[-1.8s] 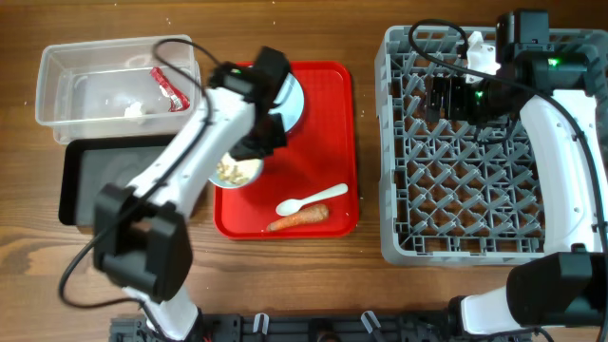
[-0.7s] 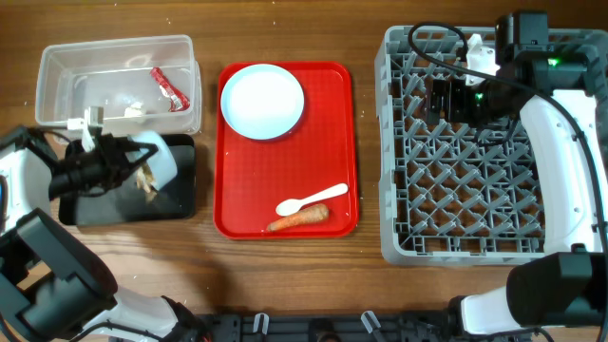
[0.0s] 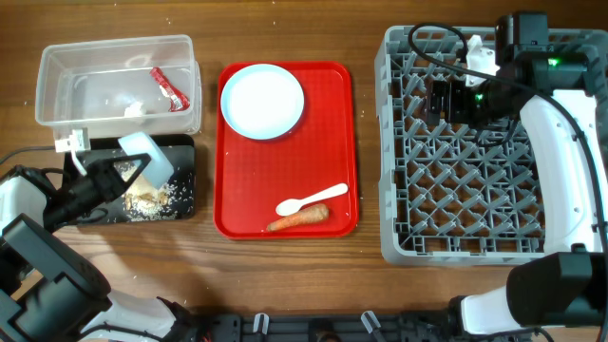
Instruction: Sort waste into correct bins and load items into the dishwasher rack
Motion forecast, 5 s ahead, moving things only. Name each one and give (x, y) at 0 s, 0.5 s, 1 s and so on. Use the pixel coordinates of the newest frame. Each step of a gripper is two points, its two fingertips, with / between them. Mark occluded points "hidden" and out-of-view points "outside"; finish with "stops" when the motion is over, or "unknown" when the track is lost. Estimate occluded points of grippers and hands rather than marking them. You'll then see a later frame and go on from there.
small light blue bowl: (146, 159) (145, 161) (169, 159) (267, 150) (289, 167) (294, 165) (298, 162) hidden hidden hidden (532, 57)
robot's left gripper: (148, 157)/(148, 157) (147, 159)/(147, 159) (153, 159)/(153, 159) (292, 160)/(292, 160) (298, 158)/(318, 160) (198, 167)/(225, 157) (181, 174)/(211, 159) stops
robot's right gripper: (420, 113)/(466, 118) (422, 120)/(469, 125) (422, 120)/(469, 125) (422, 120)/(470, 125) (422, 119)/(469, 124) (337, 118)/(380, 105) (307, 165)/(331, 160) (323, 156)/(328, 155) (350, 120)/(351, 120) (558, 24)/(558, 25) (540, 66)/(540, 66)

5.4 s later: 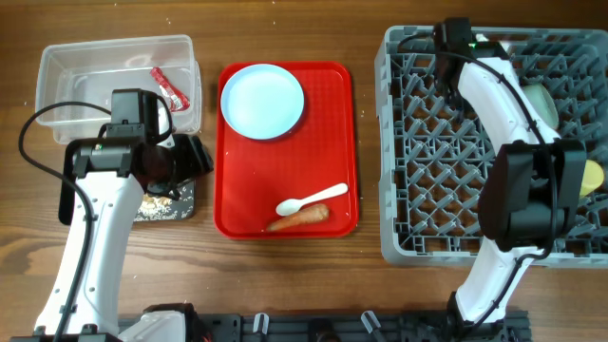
light blue plate: (262, 101) (262, 101) (264, 103) (265, 106) (282, 106) (363, 93) (445, 81) stops
robot's left gripper: (181, 176)/(210, 162) (180, 177)/(212, 161) (179, 178)/(213, 161) (179, 179)/(213, 162) (179, 179)/(213, 162) (179, 179)/(213, 162) (179, 180)/(213, 163) (179, 180)/(213, 163) (192, 181)/(227, 164) (175, 186)/(208, 163) (153, 194)/(185, 163)
robot's right gripper: (498, 103)/(499, 103) (438, 82)/(464, 86) (286, 84)/(322, 79) (292, 105)/(308, 105) (321, 108)/(321, 108) (496, 26)/(496, 26) (494, 65)/(494, 65) (443, 75)/(483, 72) (368, 122)/(412, 110) (321, 181)/(349, 154) (309, 205)/(331, 176)

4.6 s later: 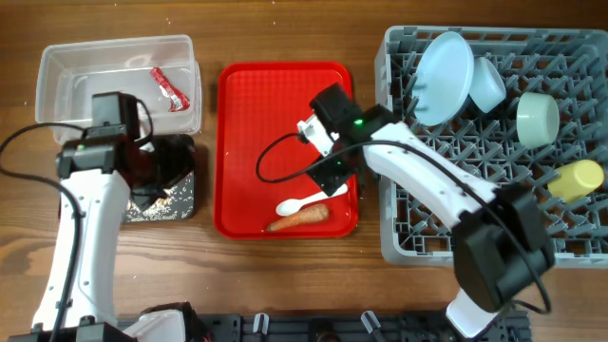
white plastic spoon: (311, 199) (304, 208) (305, 209) (307, 191) (310, 180) (316, 182) (353, 176) (390, 170) (397, 165) stops
robot's left gripper: (163, 190)/(196, 163) (153, 194)/(185, 163) (153, 194)/(185, 163) (153, 195)/(185, 165) (153, 196)/(185, 166) (153, 197)/(185, 166) (153, 197)/(185, 166) (216, 182)/(259, 179) (269, 197)/(302, 225) (282, 199)/(309, 229) (279, 197)/(305, 225)
robot's right gripper: (319, 184)/(345, 157) (310, 207)/(332, 178) (314, 216)/(337, 184) (307, 190)/(330, 163) (302, 195)/(315, 182) (316, 184)/(318, 183) (379, 136)/(381, 135) (396, 158)/(408, 157) (404, 154)/(428, 155) (417, 160)/(441, 164) (417, 160)/(441, 164)

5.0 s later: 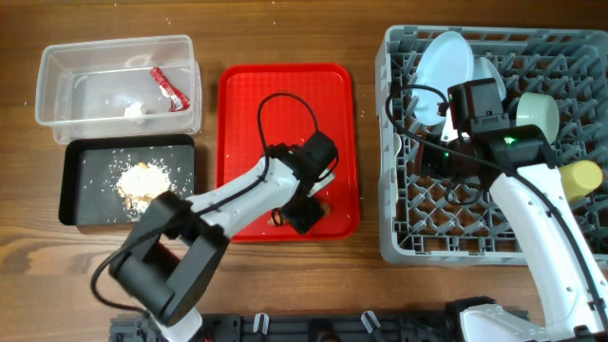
carrot: (300, 214) (296, 207) (136, 180) (102, 188) stops
robot's left gripper: (279, 197)/(305, 225) (288, 209)/(289, 211) (138, 155)/(141, 154) (115, 194)/(117, 191) (115, 196)/(119, 191) (112, 193)/(118, 187) (115, 201)/(127, 189) (106, 192)/(124, 174) (180, 189)/(226, 180) (166, 194)/(213, 184) (153, 201)/(205, 198)
robot's right gripper: (417, 160)/(441, 164) (417, 160)/(440, 165) (417, 160)/(440, 164) (417, 159)/(440, 164) (417, 160)/(440, 164) (417, 160)/(440, 164) (417, 160)/(440, 164) (415, 153)/(440, 158) (393, 141)/(434, 143) (418, 161)/(470, 161) (430, 174)/(483, 176)

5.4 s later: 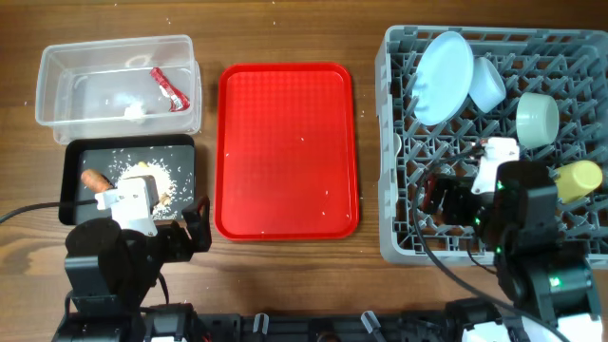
robot's left gripper: (153, 202)/(206, 198) (153, 202)/(206, 198) (153, 202)/(206, 198) (153, 202)/(206, 198) (155, 214)/(207, 210) (163, 190)/(212, 193) (160, 180)/(211, 183) stops
robot's right gripper: (427, 174)/(480, 176) (448, 173)/(501, 173) (427, 177)/(477, 171) stops

